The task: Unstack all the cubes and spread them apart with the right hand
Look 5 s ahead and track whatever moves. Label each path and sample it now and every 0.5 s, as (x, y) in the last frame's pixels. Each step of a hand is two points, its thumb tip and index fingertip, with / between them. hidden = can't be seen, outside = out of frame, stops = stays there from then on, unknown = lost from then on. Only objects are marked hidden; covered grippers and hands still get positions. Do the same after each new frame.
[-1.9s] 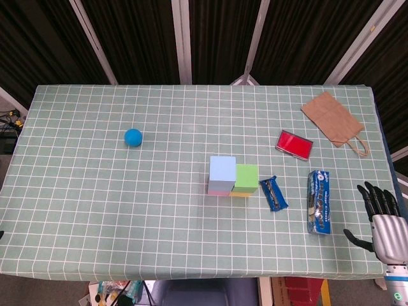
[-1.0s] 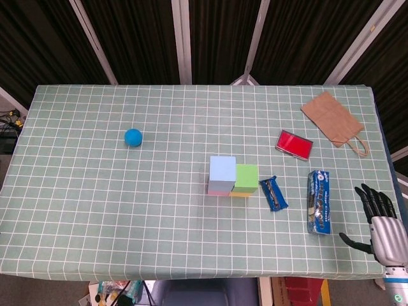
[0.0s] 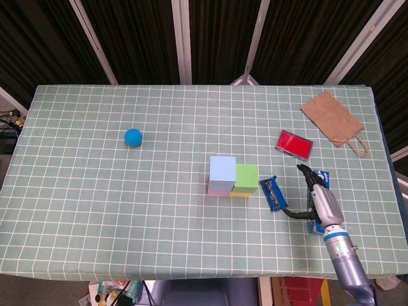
green cube: (245, 178) (245, 178) (245, 178) (247, 174) (268, 153) (288, 137) (307, 131) (320, 127) stops
right robot hand: (283, 209)/(298, 166) (259, 203)/(273, 161) (242, 197)/(254, 158) (243, 186)/(253, 158) (263, 166)/(275, 140) (283, 149)/(299, 121) (283, 160)/(299, 125) (276, 192)/(285, 151) (266, 212)/(272, 171) (250, 199)/(261, 159) (242, 193)/(253, 154)

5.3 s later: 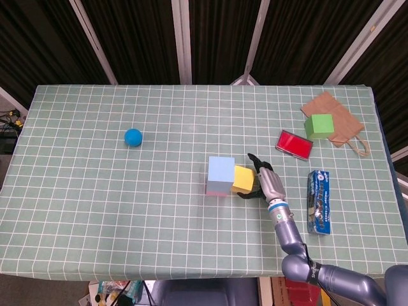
yellow cube: (243, 180) (242, 179) (245, 176) (268, 162) (286, 157) (290, 160) stops
light blue cube: (221, 171) (221, 171) (221, 171) (221, 171) (221, 171) (221, 171) (221, 171) (221, 171) (221, 171) (221, 169) (221, 162)
right robot hand: (238, 193)/(248, 154) (233, 191)/(240, 159) (236, 185)/(244, 161) (257, 168)/(270, 147) (280, 164)/(295, 137) (281, 170)/(297, 135) (268, 189)/(277, 147) (247, 201)/(249, 155) (228, 198)/(229, 151) (218, 188)/(220, 147) (214, 176)/(221, 143)

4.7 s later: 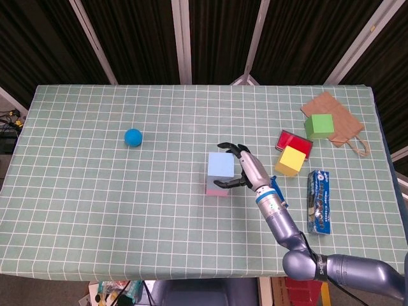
light blue cube: (221, 168) (221, 158) (240, 143) (231, 151) (222, 149) (219, 147) stops
right robot hand: (214, 182)/(218, 145) (214, 171)/(223, 142) (232, 156)/(244, 128) (226, 160)/(237, 122) (234, 165)/(247, 122) (241, 192)/(247, 147) (227, 208)/(228, 163) (215, 200)/(219, 156) (213, 191)/(217, 148) (207, 191)/(209, 149) (207, 188)/(207, 152)

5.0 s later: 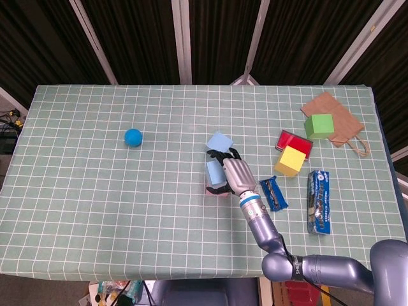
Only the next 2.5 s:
light blue cube: (218, 174) (226, 171) (242, 170) (263, 191) (282, 197) (293, 191)
right robot hand: (207, 188)/(207, 152) (214, 182)/(217, 149) (230, 182)/(233, 147) (253, 203)/(253, 169) (272, 209)/(272, 171) (285, 210)/(287, 165)

